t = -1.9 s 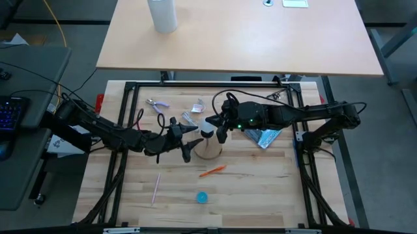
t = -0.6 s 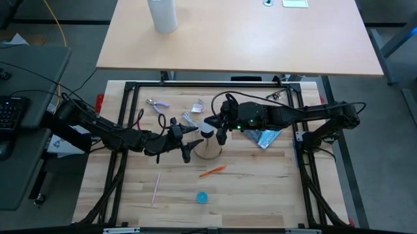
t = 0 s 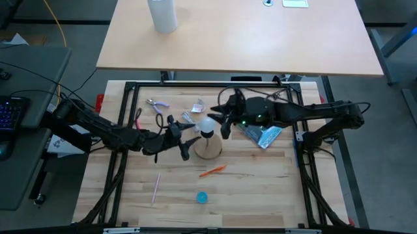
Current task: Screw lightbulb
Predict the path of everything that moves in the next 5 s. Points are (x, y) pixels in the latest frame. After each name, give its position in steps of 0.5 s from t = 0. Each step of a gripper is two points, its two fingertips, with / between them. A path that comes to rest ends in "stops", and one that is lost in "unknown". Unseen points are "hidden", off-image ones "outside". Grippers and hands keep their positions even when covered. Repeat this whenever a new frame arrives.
robot's left gripper: (196, 125)/(200, 136) (181, 124)/(182, 124) (201, 138)/(201, 138) (206, 135)/(206, 135) (206, 133)/(206, 133) (206, 132)/(206, 132) (205, 132)/(205, 132) (205, 131)/(205, 131) (204, 130)/(204, 130) (204, 129)/(204, 129) (201, 123)/(201, 123)
robot's right gripper: (208, 113)/(211, 108) (224, 116)/(224, 116) (215, 120)/(215, 120) (214, 117)/(214, 117) (212, 115)/(212, 115) (210, 118)/(210, 118) (209, 121)/(209, 121) (209, 121)/(209, 121) (211, 122)/(211, 122) (212, 124)/(212, 124) (212, 131)/(212, 131)

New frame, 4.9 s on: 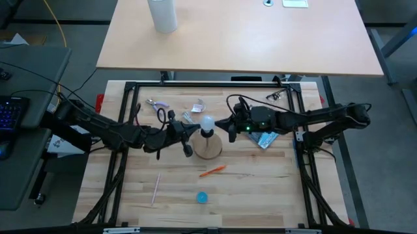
robot's right gripper: (213, 126)/(213, 126) (213, 132)/(213, 132) (213, 135)/(213, 135) (219, 126)/(219, 126) (219, 123)/(219, 123) (218, 124)/(218, 124) (215, 126)/(215, 126) (218, 120)/(218, 120) (212, 102)/(212, 102) (211, 113)/(211, 113) (209, 112)/(209, 112)

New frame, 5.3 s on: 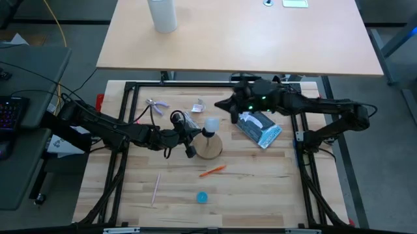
robot's right gripper: (214, 104)/(214, 104) (218, 117)/(218, 117) (214, 123)/(214, 123) (213, 123)/(213, 123) (208, 123)/(208, 123) stops

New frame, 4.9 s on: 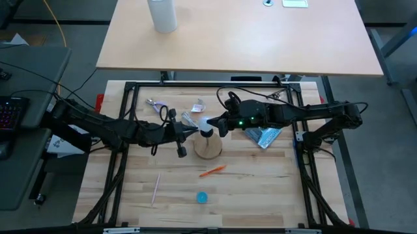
robot's left gripper: (198, 129)/(199, 130) (197, 124)/(199, 131) (199, 125)/(200, 130) (199, 125)/(199, 125) (200, 119)/(200, 119) (198, 113)/(198, 113) (195, 136)/(195, 136) (204, 133)/(204, 133) (204, 130)/(204, 130) (203, 124)/(203, 124) (196, 119)/(196, 119)
robot's right gripper: (207, 123)/(207, 123) (207, 123)/(207, 123) (207, 124)/(207, 124) (207, 124)/(207, 124) (207, 128)/(207, 128) (206, 128)/(206, 128) (206, 125)/(206, 125) (206, 124)/(206, 124) (207, 127)/(207, 127) (208, 134)/(208, 134) (209, 138)/(209, 138)

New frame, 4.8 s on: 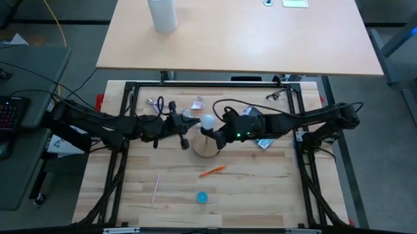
robot's left gripper: (200, 120)/(200, 120) (187, 117)/(187, 117) (199, 136)/(199, 136) (209, 135)/(209, 135) (208, 130)/(208, 130) (207, 130)/(208, 130) (203, 127)/(203, 127) (188, 120)/(188, 120) (198, 136)/(198, 136) (211, 135)/(211, 135) (197, 128)/(197, 128)
robot's right gripper: (208, 134)/(208, 134) (214, 118)/(214, 118) (210, 108)/(210, 108) (204, 110)/(204, 110) (203, 113)/(203, 113) (203, 116)/(203, 116) (209, 118)/(209, 118) (215, 125)/(215, 125) (211, 109)/(211, 109) (202, 113)/(202, 113) (211, 121)/(211, 121)

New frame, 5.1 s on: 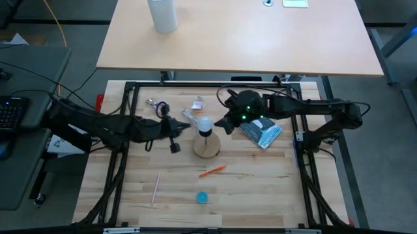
robot's left gripper: (191, 126)/(191, 126) (198, 131)/(198, 131) (211, 138)/(211, 138) (193, 128)/(193, 128) (190, 124)/(190, 124) (213, 144)/(213, 144) (205, 133)/(205, 133) (186, 120)/(186, 120) (206, 150)/(206, 150) (208, 134)/(208, 134) (180, 118)/(180, 118)
robot's right gripper: (214, 123)/(214, 123) (214, 109)/(214, 109) (203, 114)/(203, 114) (212, 125)/(212, 125) (217, 111)/(217, 111) (200, 110)/(200, 110) (209, 117)/(209, 117) (223, 113)/(223, 113) (201, 111)/(201, 111) (202, 116)/(202, 116) (229, 115)/(229, 115)

